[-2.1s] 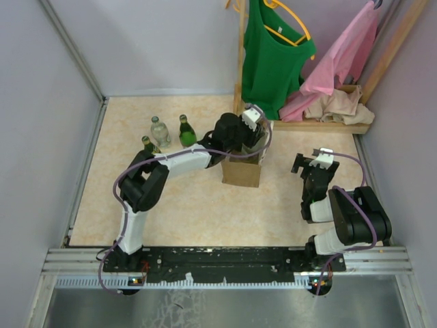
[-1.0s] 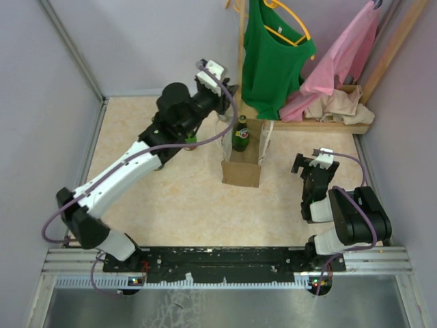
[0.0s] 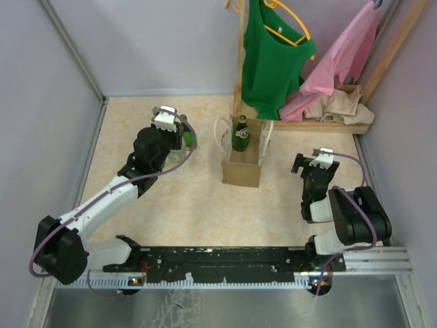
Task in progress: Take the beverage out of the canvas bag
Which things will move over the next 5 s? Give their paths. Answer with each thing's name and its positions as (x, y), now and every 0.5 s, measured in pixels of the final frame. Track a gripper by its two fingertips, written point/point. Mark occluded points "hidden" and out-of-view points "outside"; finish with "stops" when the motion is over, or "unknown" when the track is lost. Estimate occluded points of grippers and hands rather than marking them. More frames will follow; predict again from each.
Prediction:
robot's left gripper: (174, 124)/(182, 126) (172, 132)/(179, 133) (169, 131)/(177, 132) (162, 126)/(183, 126) (162, 99)/(188, 103) (226, 83)/(246, 97) (251, 97)/(266, 109) (245, 103)/(259, 111) (243, 113)/(256, 120) (247, 115)/(253, 119) (249, 118)/(254, 122)

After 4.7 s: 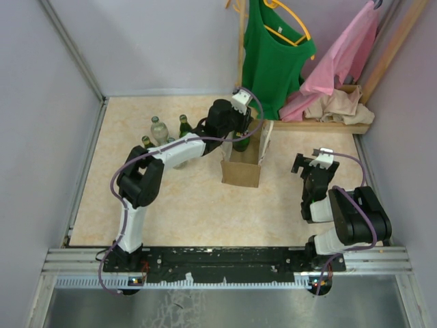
green bottle with colourful label: (240, 135) (247, 128) (240, 104) (203, 102) (184, 127) (193, 145) (198, 151) (201, 155) stops
robot's left gripper: (248, 115)/(254, 119) (253, 114)/(258, 118) (252, 69)/(258, 75) (189, 59)/(197, 62) (185, 98)/(193, 101) (192, 119)/(199, 121) (199, 127)/(205, 130) (202, 133)/(208, 136) (197, 133)/(214, 141) (183, 108)/(206, 117) (103, 105)/(134, 99)

